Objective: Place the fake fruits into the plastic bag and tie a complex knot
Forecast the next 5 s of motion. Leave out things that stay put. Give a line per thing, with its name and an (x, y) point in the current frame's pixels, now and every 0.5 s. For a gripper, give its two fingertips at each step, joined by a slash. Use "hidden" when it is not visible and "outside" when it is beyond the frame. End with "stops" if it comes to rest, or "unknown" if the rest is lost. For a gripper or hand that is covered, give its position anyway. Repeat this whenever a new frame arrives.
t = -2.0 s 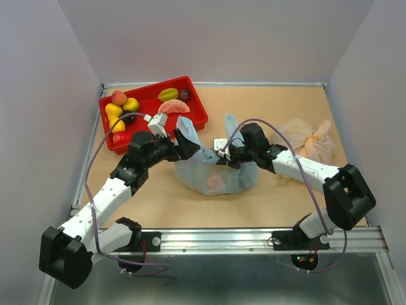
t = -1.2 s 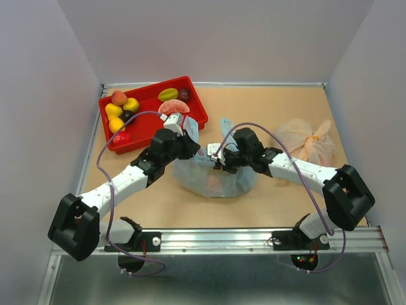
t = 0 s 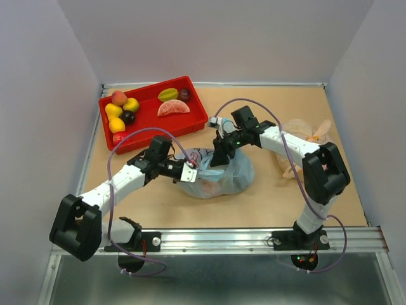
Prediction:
robot's left gripper: (201, 177)/(201, 177) (201, 177)/(201, 177) (202, 174)/(202, 174) (203, 164)/(203, 164) (208, 155)/(208, 155) (212, 156)/(212, 156) (215, 154)/(215, 157) (202, 143)/(203, 153) (214, 149)/(214, 149) (211, 142)/(211, 142) (218, 143)/(218, 143)
robot's right gripper: (210, 165)/(212, 159) (228, 139)/(239, 129) (227, 142)/(239, 142) (221, 146)/(221, 146) (216, 152)/(216, 151) (217, 159)/(219, 150) (216, 151)/(216, 151) (215, 152)/(215, 152) (215, 158)/(216, 151) (217, 163)/(217, 154) (214, 158)/(214, 145)

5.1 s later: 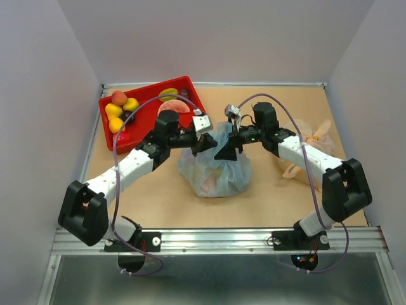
light blue plastic bag with fruit: (214, 166) (214, 168) (214, 167) (214, 166) (214, 166) (214, 167) (215, 168) (218, 169) (221, 165) stops
robot's left gripper: (219, 143)/(219, 143) (216, 140)/(218, 147) (191, 107)/(196, 120) (198, 122)/(201, 131) (204, 126)/(204, 127) (202, 127)/(202, 127) (210, 149)/(210, 149) (219, 170)/(219, 170) (216, 153)/(216, 153) (222, 162)/(222, 162) (224, 162)/(224, 162)
robot's right gripper: (213, 157)/(214, 145) (212, 153)/(212, 153) (212, 152)/(212, 152) (212, 151)/(212, 151) (212, 152)/(212, 152) (212, 153)/(212, 151) (211, 154)/(211, 154) (213, 155)/(213, 155) (217, 154)/(217, 154) (215, 153)/(217, 154) (237, 151)/(246, 148)

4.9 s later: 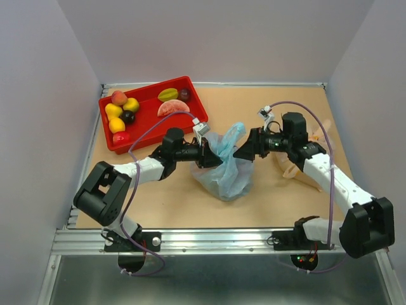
light blue plastic bag with fruit: (223, 166) (223, 166) (221, 168) (217, 173) stops
robot's left gripper: (224, 163)/(224, 163) (224, 163)/(224, 163) (226, 161)/(226, 161) (229, 165)/(229, 165) (231, 165)/(231, 165) (232, 157)/(232, 157) (229, 153)/(229, 153) (229, 152)/(229, 152) (229, 152)/(229, 152) (229, 153)/(229, 153) (234, 154)/(234, 154)
robot's right gripper: (233, 154)/(242, 151) (242, 148)/(246, 149) (221, 164)/(228, 167) (208, 163)/(212, 168) (207, 163)/(211, 167) (207, 164)/(211, 167) (211, 169)/(213, 170) (224, 160)/(227, 158) (234, 151)/(237, 151) (225, 151)/(226, 151) (217, 156)/(221, 156)

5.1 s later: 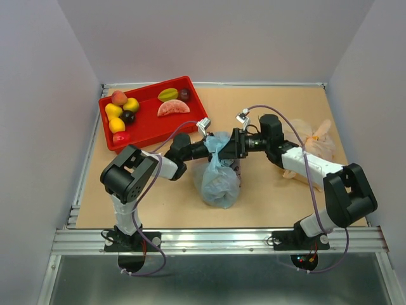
robot's left gripper: (237, 154)/(237, 154) (235, 154)/(235, 154) (235, 162)/(235, 162) (239, 166)/(239, 166) stops
robot's right gripper: (215, 156)/(219, 157) (210, 158)/(214, 158) (210, 166)/(213, 166) (222, 165)/(227, 163) (239, 155)/(242, 155) (237, 160)/(239, 160) (236, 161)/(238, 161) stops

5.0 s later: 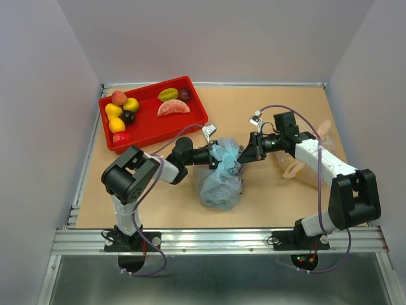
light blue plastic bag with fruit: (219, 175) (219, 174) (220, 173) (220, 173) (223, 170) stops
robot's left gripper: (238, 165)/(238, 164) (202, 137)/(207, 146) (205, 142)/(211, 160) (218, 145)/(218, 145) (199, 149)/(199, 149) (188, 154)/(188, 154) (183, 156)/(184, 156) (180, 142)/(190, 159) (171, 135)/(186, 148) (176, 147)/(190, 154) (182, 147)/(194, 157)
robot's right gripper: (236, 161)/(236, 161) (237, 158)/(237, 158) (237, 155)/(237, 155) (237, 156)/(237, 156) (250, 143)/(250, 143) (269, 137)/(269, 137) (267, 148)/(268, 148) (259, 147)/(269, 150) (244, 146)/(253, 150) (248, 149)/(248, 149) (247, 149)/(247, 149)

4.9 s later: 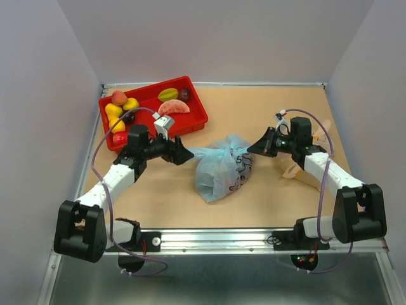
light blue plastic bag with fruit: (223, 167) (223, 167) (223, 167) (223, 166) (225, 164) (228, 165) (228, 166) (227, 167) (231, 156) stops
robot's left gripper: (181, 148)/(194, 155) (182, 144)/(192, 160) (191, 143)/(195, 149) (193, 143)/(199, 154) (196, 149)/(196, 149) (195, 159)/(195, 159) (186, 162)/(186, 162) (185, 163)/(185, 163) (190, 142)/(190, 142) (177, 144)/(186, 162) (163, 123)/(180, 136)
robot's right gripper: (247, 149)/(247, 149) (248, 149)/(248, 149) (248, 149)/(248, 149) (247, 150)/(247, 150) (250, 146)/(250, 146) (258, 143)/(258, 143) (260, 145)/(260, 145) (265, 148)/(265, 148) (271, 130)/(271, 130) (269, 142)/(279, 143) (271, 131)/(288, 129)

